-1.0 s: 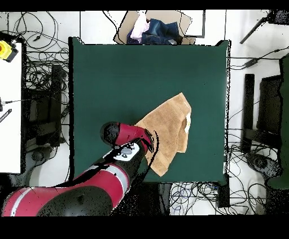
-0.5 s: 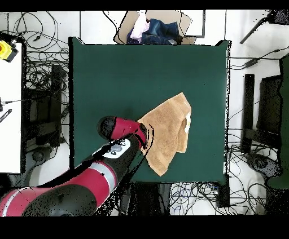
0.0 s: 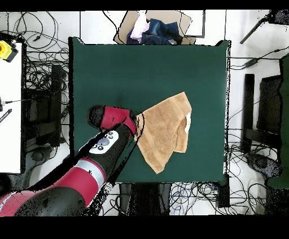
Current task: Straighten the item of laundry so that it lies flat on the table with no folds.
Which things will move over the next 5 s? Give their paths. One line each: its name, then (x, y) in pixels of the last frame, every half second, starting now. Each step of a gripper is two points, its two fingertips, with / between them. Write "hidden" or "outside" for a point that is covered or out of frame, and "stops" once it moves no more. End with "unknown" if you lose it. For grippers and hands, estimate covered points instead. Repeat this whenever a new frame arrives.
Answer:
gripper: (129, 131)/(129, 131) (115, 105)/(115, 105) (103, 90)/(107, 91) (101, 91)/(108, 94) (112, 102)/(119, 104) (126, 111)/(132, 113) (137, 120)/(142, 121) (143, 125)/(148, 127) (145, 125)/(147, 126) (146, 125)/(146, 125) (141, 119)/(141, 119)

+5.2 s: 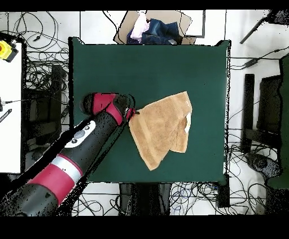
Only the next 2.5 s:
tan towel: (160, 126) (153, 118) (150, 113) stops
gripper: (137, 112)/(137, 112) (129, 92)/(129, 92) (125, 87)/(127, 88) (123, 88)/(130, 91) (122, 87)/(129, 91) (164, 88)/(170, 93)

